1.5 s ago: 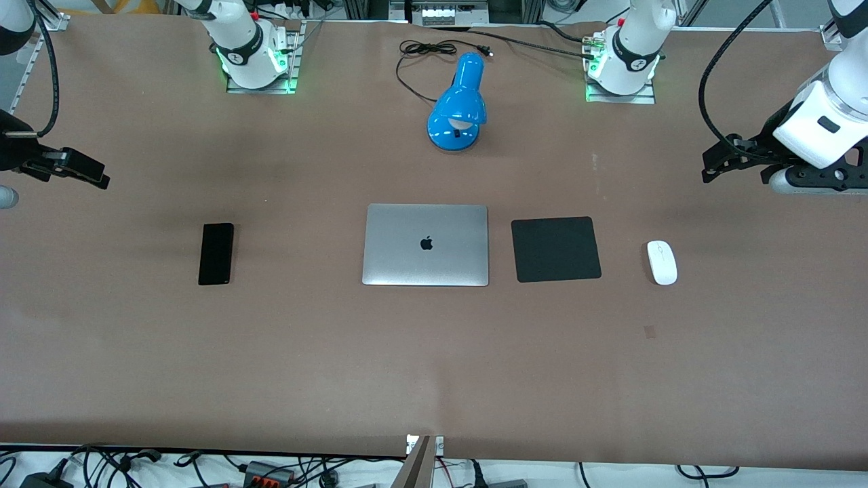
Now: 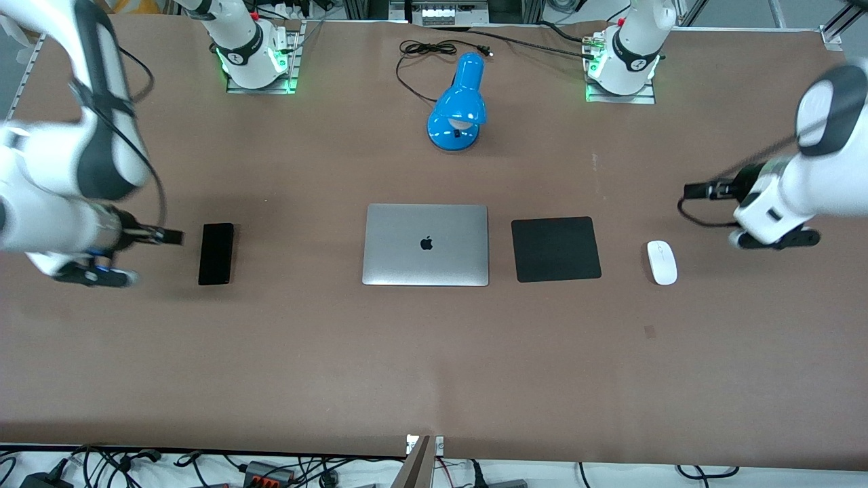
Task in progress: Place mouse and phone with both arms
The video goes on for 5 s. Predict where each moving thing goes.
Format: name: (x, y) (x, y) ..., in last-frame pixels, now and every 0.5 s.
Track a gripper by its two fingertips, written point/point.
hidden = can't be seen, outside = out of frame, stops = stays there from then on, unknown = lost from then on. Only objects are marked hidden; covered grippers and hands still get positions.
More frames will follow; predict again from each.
black phone: (216, 253) (216, 253) (216, 253) (216, 254) (237, 256) (258, 259) (287, 259) (319, 256) stops
white computer mouse: (662, 262) (662, 262) (662, 262) (655, 263) (661, 262) (667, 261) (629, 253) (569, 243) (560, 245) stops
robot's left gripper: (686, 193)/(731, 191) (667, 250)/(706, 250) (640, 266)/(674, 267) (644, 269)/(679, 270) (649, 270)/(672, 271) (658, 275)/(682, 276) (613, 258)/(638, 259) (557, 251)/(581, 252) (550, 253)/(574, 254) (561, 253)/(597, 253) (617, 218)/(665, 216)
robot's right gripper: (139, 234)/(181, 239) (185, 243)/(221, 247) (199, 239)/(234, 242) (200, 242)/(234, 242) (198, 246)/(232, 246) (217, 253)/(246, 250) (291, 250)/(320, 248) (305, 250)/(333, 248) (299, 259)/(333, 259) (216, 266)/(256, 273) (119, 233)/(161, 248)

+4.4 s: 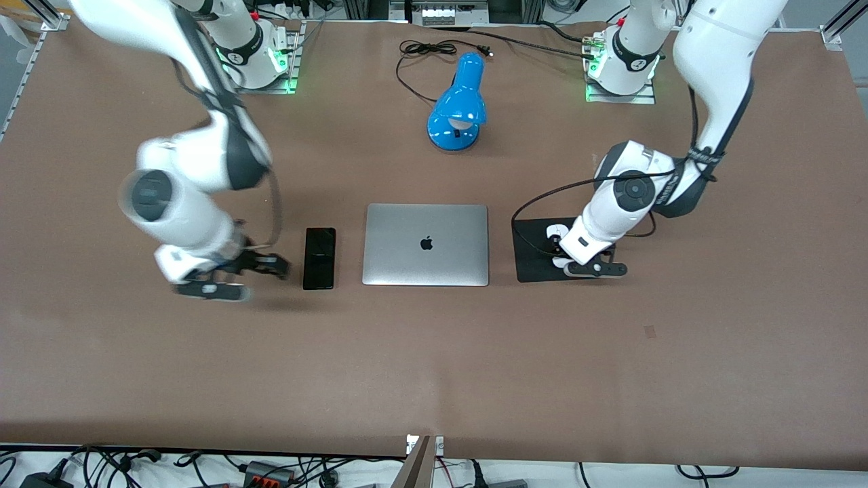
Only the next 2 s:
robot's left gripper: (551, 255)/(586, 256) (604, 227)/(649, 224) (689, 205)/(742, 209) (731, 197)/(786, 199) (734, 167)/(786, 170)
robot's right gripper: (245, 271)/(284, 275) (132, 243)/(174, 257) (78, 204)/(122, 220) (76, 182)/(119, 197) (75, 179)/(119, 194)

